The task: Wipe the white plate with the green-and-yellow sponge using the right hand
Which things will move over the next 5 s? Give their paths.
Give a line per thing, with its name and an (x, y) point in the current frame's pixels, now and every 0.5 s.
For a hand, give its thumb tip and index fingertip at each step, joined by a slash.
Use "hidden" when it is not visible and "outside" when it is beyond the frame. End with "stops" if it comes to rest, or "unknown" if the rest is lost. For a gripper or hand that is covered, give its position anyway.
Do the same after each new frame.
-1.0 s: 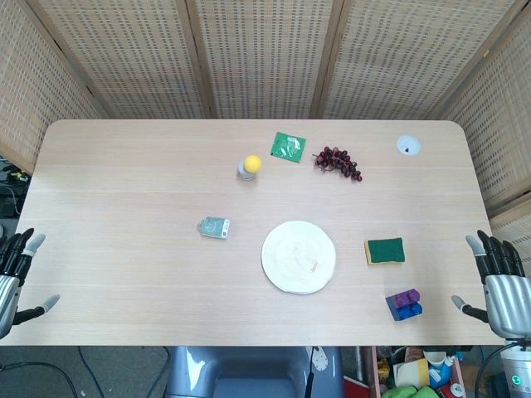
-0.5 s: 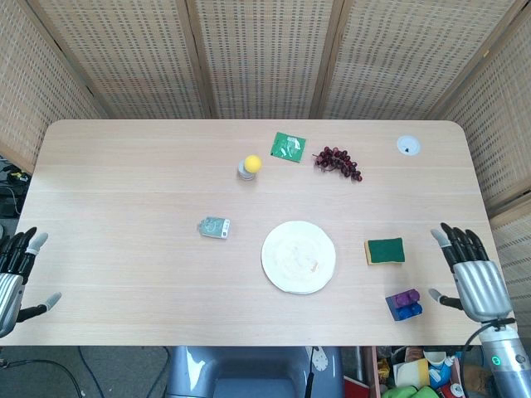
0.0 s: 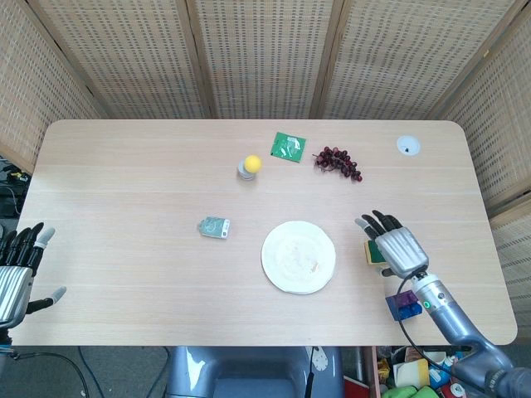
green-and-yellow sponge: (385, 251) (385, 251) (385, 251) (385, 250) (379, 246) (344, 248) (300, 267) (300, 274) (306, 272) (310, 271) (311, 262)
right robot hand: (382, 273)/(356, 220) (371, 269)/(345, 228) (378, 266)/(358, 229) (380, 264)/(364, 231) (372, 259)/(359, 232) (336, 262)/(324, 237) (295, 282)/(280, 256) (293, 286)/(280, 263) (297, 284)/(285, 262) (300, 283)/(290, 261) (301, 274)/(291, 252)

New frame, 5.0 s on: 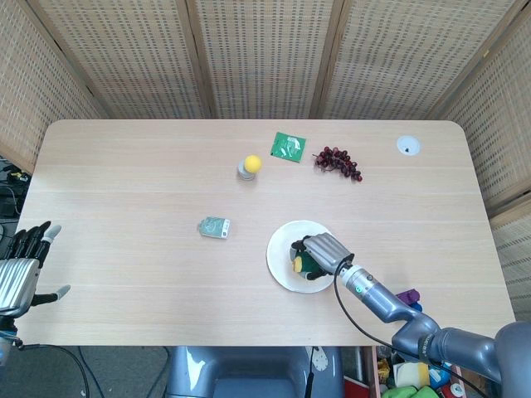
green-and-yellow sponge: (311, 262) (316, 269) (315, 268) (312, 266) (313, 272) (309, 270) (306, 272) (309, 274) (317, 239) (339, 223) (339, 221)
right robot hand: (301, 274)/(291, 252) (306, 282)/(295, 259) (304, 280)/(295, 258) (301, 278)/(292, 256) (302, 284)/(293, 262) (299, 282)/(288, 260) (295, 284)/(285, 262) (300, 286)/(290, 264) (305, 250)/(298, 228) (329, 236)/(321, 205) (341, 240)/(331, 191)

